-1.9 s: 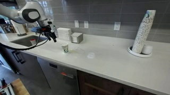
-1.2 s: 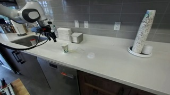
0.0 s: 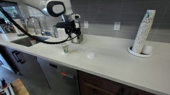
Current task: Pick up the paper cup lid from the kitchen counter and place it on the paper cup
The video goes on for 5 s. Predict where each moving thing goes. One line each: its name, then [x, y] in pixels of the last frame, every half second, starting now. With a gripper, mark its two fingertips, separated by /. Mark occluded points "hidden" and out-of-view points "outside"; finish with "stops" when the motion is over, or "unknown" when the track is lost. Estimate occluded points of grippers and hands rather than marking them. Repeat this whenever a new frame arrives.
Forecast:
gripper: [79, 39]/[71, 38] [88, 48]/[81, 46] [91, 50]/[85, 48] [91, 50]/[85, 47] [92, 50]/[85, 48] [94, 53]/[87, 52] [94, 55]/[87, 53] [95, 55]/[88, 54] [95, 56]/[88, 55] [95, 56]/[89, 55] [95, 54]/[89, 54]

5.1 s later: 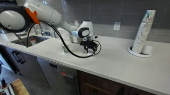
white plastic cup lid: [91, 54] [87, 50] [83, 46] [75, 44] [69, 42] [66, 42] [64, 41] [62, 42] [63, 44] stops
gripper: [94, 54]/[88, 53] [92, 50]/[86, 49] [87, 46]/[81, 46] [79, 44]/[73, 43] [71, 42]/[66, 42] [69, 41]/[63, 40] [67, 40]/[62, 40] [65, 42]/[60, 42] [66, 43]/[61, 43] stops

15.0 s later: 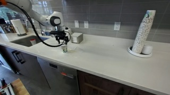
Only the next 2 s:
gripper: [66, 45]/[60, 44] [66, 44]/[60, 43] [66, 42]/[59, 42] [65, 40]/[58, 39] [61, 36]/[54, 35]

